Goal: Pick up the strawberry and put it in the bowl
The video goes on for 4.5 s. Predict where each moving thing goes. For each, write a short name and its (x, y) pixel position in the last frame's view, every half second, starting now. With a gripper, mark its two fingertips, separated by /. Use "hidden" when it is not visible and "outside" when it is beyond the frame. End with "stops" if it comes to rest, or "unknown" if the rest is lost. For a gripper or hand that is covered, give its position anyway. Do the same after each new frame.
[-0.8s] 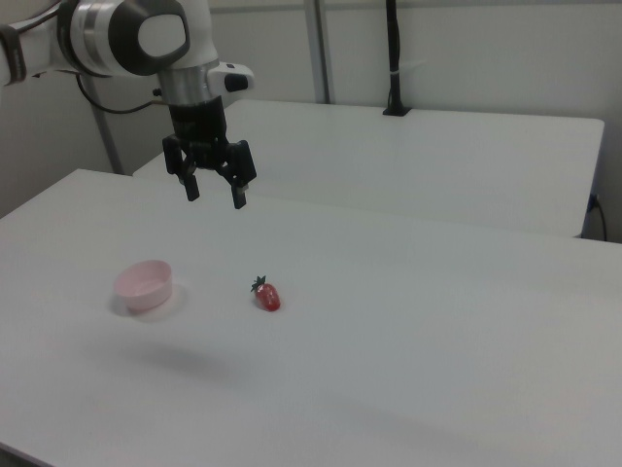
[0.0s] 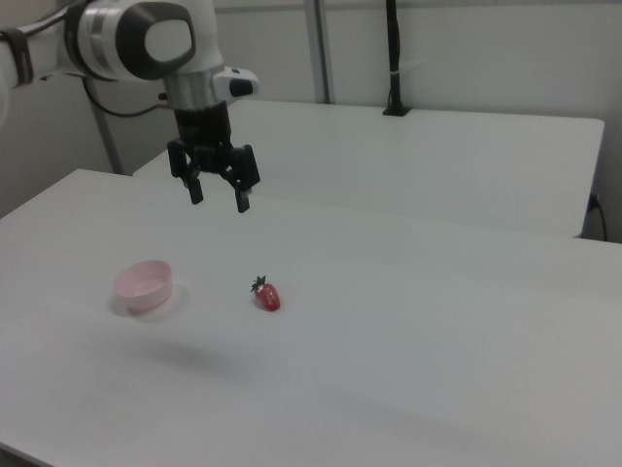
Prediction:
red strawberry: (266, 295) (266, 295) (266, 295) (266, 295) (260, 288) (245, 272) (230, 255) (208, 250) (176, 269) (147, 285)
gripper: (245, 210)/(202, 203) (295, 230)/(250, 233) (287, 259)/(245, 272) (282, 283)/(248, 294) (279, 293)/(256, 301) (278, 287)/(258, 294) (274, 259)/(253, 266) (199, 240)/(179, 246) (164, 258)/(139, 265) (169, 243)/(131, 248)

